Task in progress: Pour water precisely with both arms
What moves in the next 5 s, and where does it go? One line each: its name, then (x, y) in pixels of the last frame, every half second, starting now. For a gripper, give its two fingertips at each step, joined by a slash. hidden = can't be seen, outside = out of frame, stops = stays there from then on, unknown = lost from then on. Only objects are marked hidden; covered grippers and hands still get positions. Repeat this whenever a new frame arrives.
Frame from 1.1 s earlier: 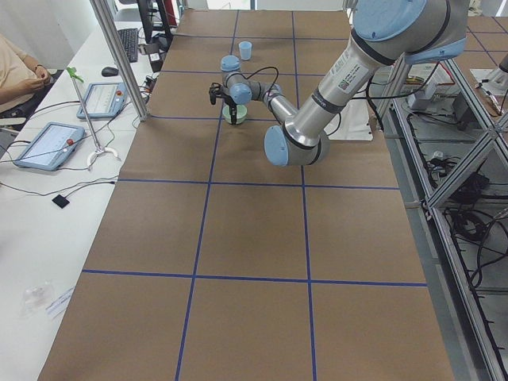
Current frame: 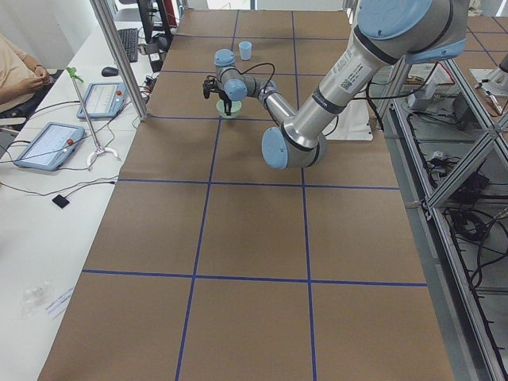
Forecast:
pale green bowl: (229, 108) (227, 136) (226, 163) (227, 186) (230, 204) (233, 221) (233, 226) stops
robot's left gripper: (228, 116)/(228, 116) (223, 134)/(223, 134) (220, 166)/(220, 165) (223, 205)/(223, 205) (228, 227)/(228, 227) (226, 231)/(229, 225) (214, 231)/(224, 210) (201, 237)/(211, 213) (198, 250)/(209, 223) (196, 260)/(207, 231) (194, 262)/(206, 234)

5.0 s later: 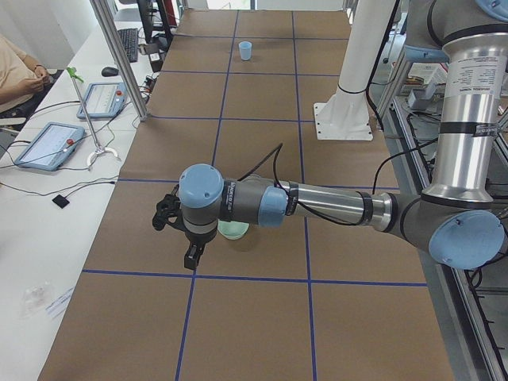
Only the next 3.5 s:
robot's left gripper: (194, 262)/(206, 234) (201, 271)/(213, 242) (202, 272)/(214, 243) (207, 278)/(217, 248) stops

